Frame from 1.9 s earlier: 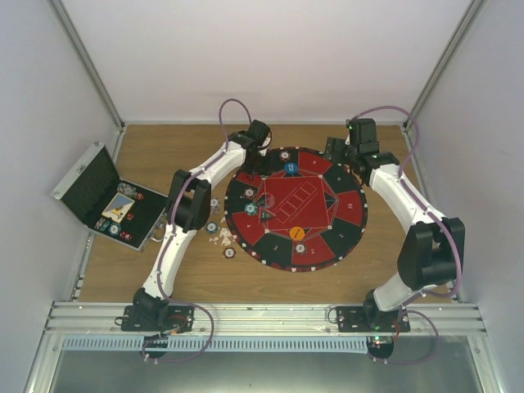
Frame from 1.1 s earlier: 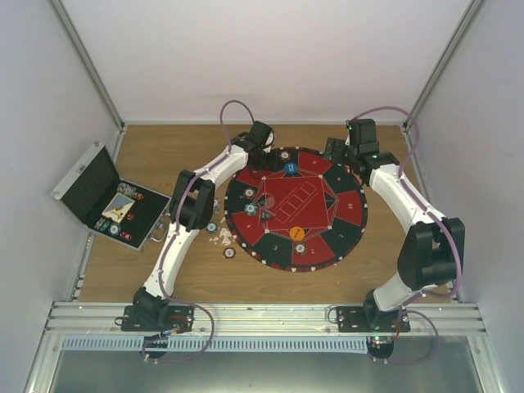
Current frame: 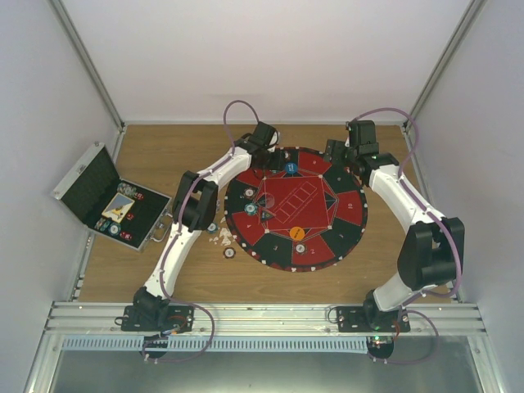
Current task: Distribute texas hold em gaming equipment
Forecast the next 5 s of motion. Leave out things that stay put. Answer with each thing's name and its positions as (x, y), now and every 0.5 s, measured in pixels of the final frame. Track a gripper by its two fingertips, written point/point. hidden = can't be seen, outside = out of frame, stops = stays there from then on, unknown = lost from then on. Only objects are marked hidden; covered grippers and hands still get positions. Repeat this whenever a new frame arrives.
robot's left gripper: (272, 164)/(287, 165) (266, 159)/(289, 161) (237, 156)/(263, 162) (199, 229)/(220, 229) (201, 235)/(219, 235) (203, 231)/(219, 231) (204, 230)/(218, 230) (205, 229)/(216, 230) (203, 228)/(214, 228) (244, 223)/(254, 227) (292, 241)/(299, 249)
robot's right gripper: (327, 149)/(355, 153) (327, 149)/(355, 152) (328, 148)/(355, 152) (326, 147)/(353, 151) (325, 147)/(352, 151) (325, 147)/(351, 151) (324, 146)/(351, 150) (324, 146)/(350, 150) (323, 146)/(350, 150) (327, 146)/(354, 150) (338, 145)/(367, 150)

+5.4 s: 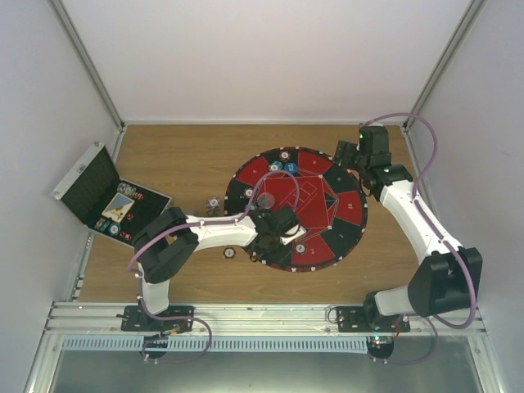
robot's left gripper: (280, 251)/(287, 259) (283, 249)/(290, 257) (277, 239)/(293, 256) (208, 197)/(237, 200) (200, 205)/(227, 202) (200, 205)/(225, 201) (203, 204)/(222, 202) (204, 205)/(221, 203) (205, 205)/(218, 203) (205, 205)/(217, 204) (217, 191)/(228, 191)
robot's right gripper: (340, 148)/(369, 153) (342, 148)/(372, 154) (344, 149)/(374, 155) (334, 148)/(364, 152) (320, 155)/(347, 160) (316, 156)/(342, 162) (313, 156)/(339, 161) stops

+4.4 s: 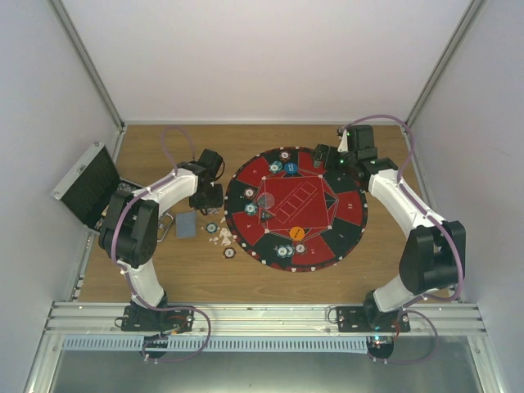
robot's left gripper: (206, 205)/(217, 204) (213, 194)/(225, 194) (231, 195)/(242, 196) (231, 198)/(244, 199) (227, 193)/(243, 193) (203, 200)/(227, 199) (203, 205)/(221, 203) (204, 206)/(221, 205) (204, 207)/(219, 206) (206, 207)/(217, 207) (213, 190)/(224, 190)

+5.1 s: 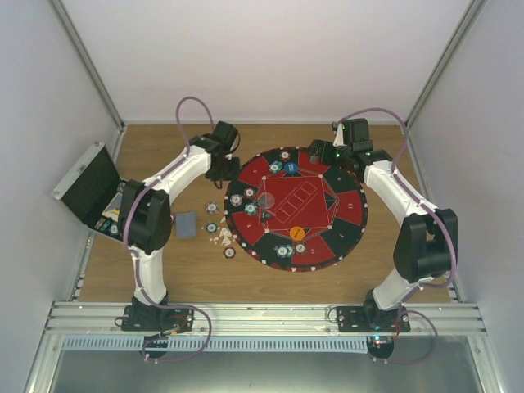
robot's left gripper: (225, 177)/(236, 177) (246, 167)/(257, 167) (251, 170)/(260, 171) (258, 163)/(268, 163) (262, 161)/(271, 161) (261, 162)/(275, 161) (244, 157)/(264, 157) (205, 189)/(226, 190) (201, 202)/(220, 205) (202, 208)/(221, 210) (206, 210)/(221, 213)
robot's right gripper: (307, 151)/(333, 155) (309, 150)/(335, 154) (310, 154)/(336, 158) (313, 155)/(340, 160) (315, 157)/(342, 163) (315, 158)/(342, 163) (315, 154)/(343, 159) (309, 157)/(335, 161) (304, 159)/(330, 162) stops

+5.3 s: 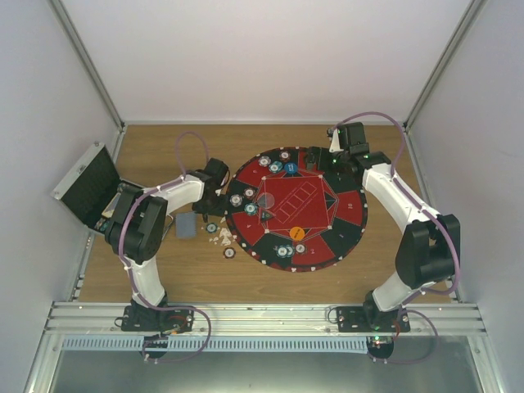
robot's left gripper: (207, 211)/(220, 213) (206, 208)/(217, 209) (203, 204)/(214, 205) (238, 218)/(248, 222) (286, 239)/(294, 247) (313, 249)/(319, 258) (313, 250)/(319, 260) (312, 250)/(320, 262) (314, 233)/(325, 248) (256, 176)/(282, 187) (180, 214)/(209, 208)
robot's right gripper: (303, 159)/(329, 162) (304, 159)/(330, 162) (304, 159)/(330, 162) (304, 159)/(331, 162) (321, 149)/(351, 154) (339, 150)/(370, 156) (341, 152)/(372, 160) (341, 152)/(372, 160) (342, 147)/(374, 155) (339, 132)/(371, 138) (312, 154)/(341, 153)

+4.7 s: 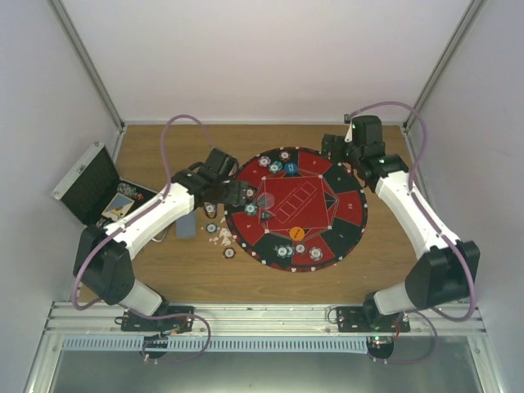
blue-backed card deck: (186, 224) (186, 224) (186, 224) (186, 224) (186, 224) (186, 224) (186, 224) (186, 224) (199, 220) (226, 213) (253, 212)
robot's left gripper: (215, 191)/(245, 193) (170, 229)/(197, 220) (171, 229)/(198, 220) (171, 223)/(198, 216) (173, 229)/(198, 223) (175, 230)/(198, 230) (179, 229)/(198, 229) (181, 228)/(197, 229) (185, 226)/(200, 227) (232, 211)/(245, 217) (251, 221)/(262, 230)
robot's right gripper: (323, 142)/(354, 143) (305, 155)/(333, 153) (297, 158)/(325, 155) (297, 159)/(324, 155) (296, 158)/(323, 154) (296, 158)/(323, 154) (296, 159)/(323, 155) (296, 159)/(323, 155) (294, 159)/(321, 155) (281, 173)/(303, 169) (274, 205)/(289, 208)

